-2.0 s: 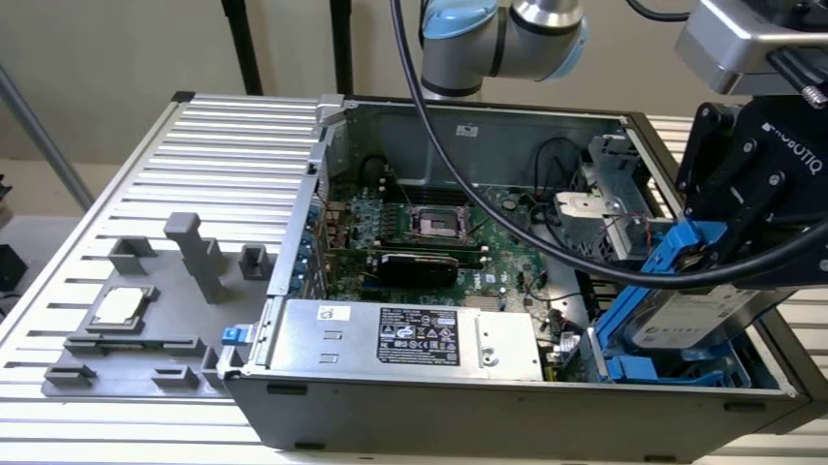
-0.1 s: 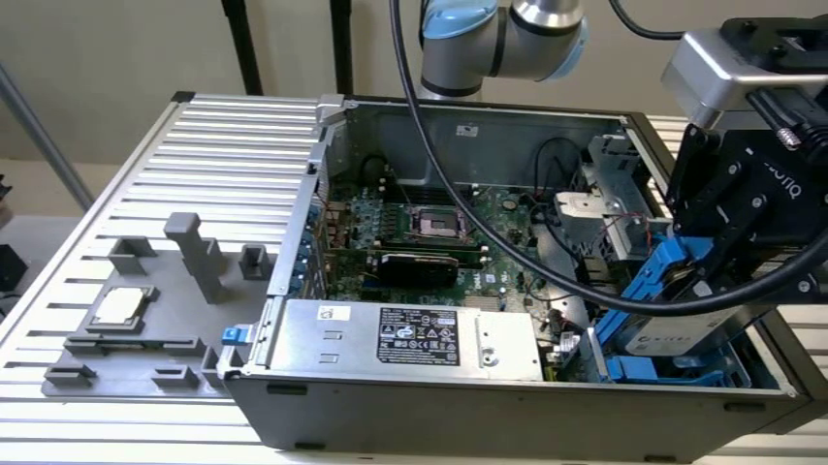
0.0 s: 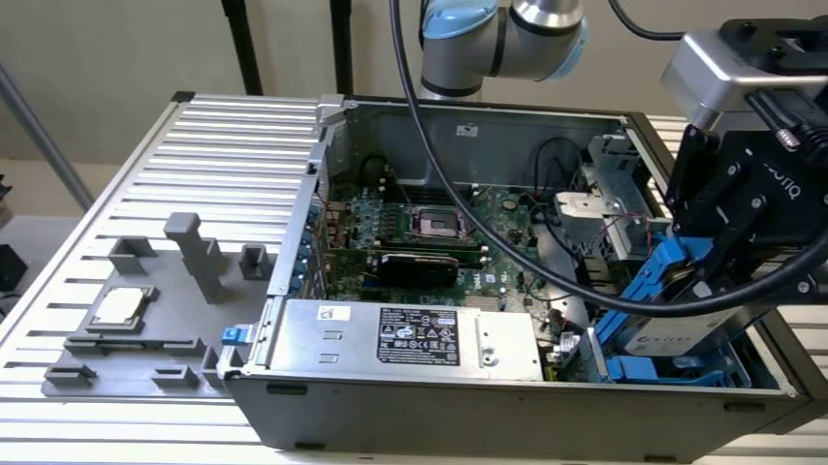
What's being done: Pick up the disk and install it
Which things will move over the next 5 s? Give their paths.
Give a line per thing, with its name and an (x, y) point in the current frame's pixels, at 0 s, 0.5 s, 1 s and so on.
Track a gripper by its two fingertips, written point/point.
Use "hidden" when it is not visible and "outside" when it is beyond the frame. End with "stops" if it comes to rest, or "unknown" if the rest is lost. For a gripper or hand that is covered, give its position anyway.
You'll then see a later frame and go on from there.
hard disk in blue caddy: (678, 322) (651, 355) (646, 362) stops
gripper: (667, 272)/(681, 299) (664, 268)/(683, 305) (665, 268)/(684, 305) (668, 267)/(687, 305) (670, 273)/(684, 299) (673, 278)/(681, 294) (677, 286)/(677, 286) (677, 286)/(677, 286) (677, 286)/(677, 286) (678, 286)/(678, 286) (690, 287)/(690, 287)

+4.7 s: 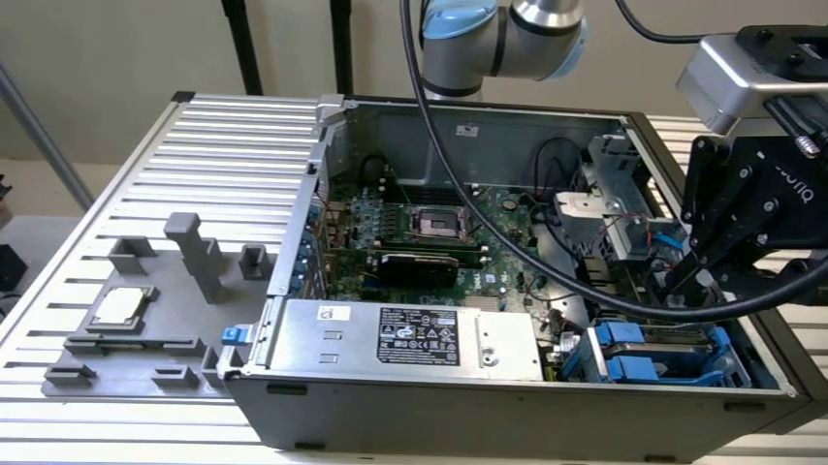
gripper: (681, 286)/(681, 287) (697, 287)/(697, 288) (709, 290)/(709, 291) (719, 293)/(719, 294) (723, 294)/(723, 294) (714, 290)/(714, 291) (704, 288)/(704, 289) (697, 292)/(697, 293) (689, 290)/(694, 298) (678, 280)/(692, 307) (674, 278)/(692, 311)

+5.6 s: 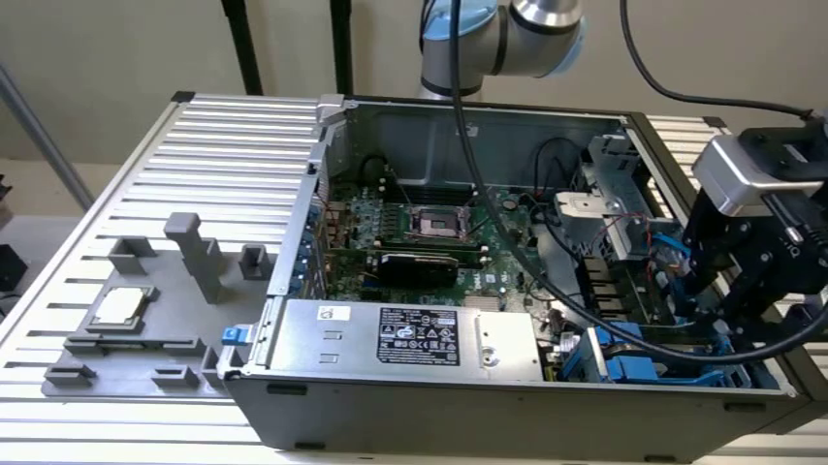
gripper: (682, 294)/(701, 329) (691, 309)/(710, 346) (695, 304)/(714, 341) (706, 299)/(725, 337) (710, 301)/(729, 338) (713, 306)/(732, 344) stops

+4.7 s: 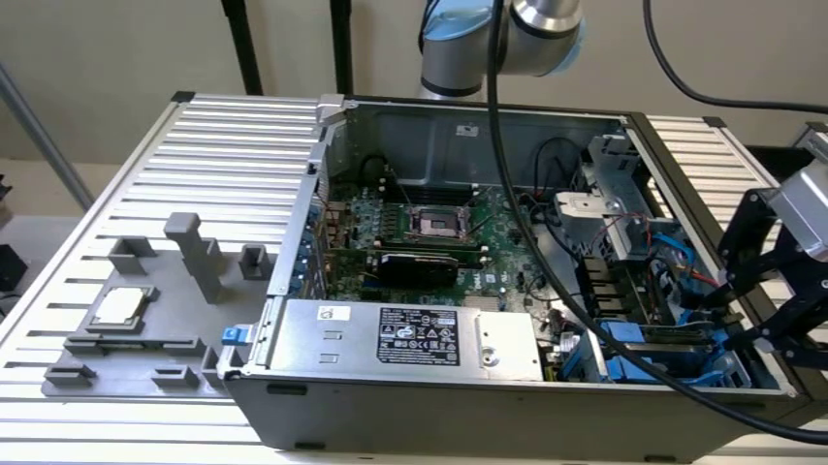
gripper: (715, 306)/(738, 344) (714, 306)/(737, 344) (717, 310)/(734, 338) (719, 315)/(731, 334) (718, 317)/(729, 333) (719, 320)/(725, 329) (709, 320)/(714, 328) (691, 320)/(696, 328) stops

